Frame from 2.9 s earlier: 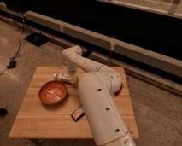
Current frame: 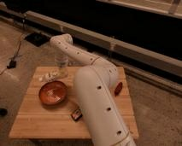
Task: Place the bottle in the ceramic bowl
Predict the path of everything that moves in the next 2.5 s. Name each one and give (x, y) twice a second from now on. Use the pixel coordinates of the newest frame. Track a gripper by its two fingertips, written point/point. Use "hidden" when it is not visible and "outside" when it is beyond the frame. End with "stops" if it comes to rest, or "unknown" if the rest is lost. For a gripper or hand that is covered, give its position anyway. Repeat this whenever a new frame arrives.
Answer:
clear plastic bottle: (55, 76) (54, 76) (51, 80) (50, 83) (49, 84) (55, 88)
robot's right gripper: (61, 78)/(58, 72) (60, 77)/(58, 73) (57, 79)/(57, 78) (57, 84)/(54, 79) (57, 85)/(52, 77) (57, 86)/(52, 78)

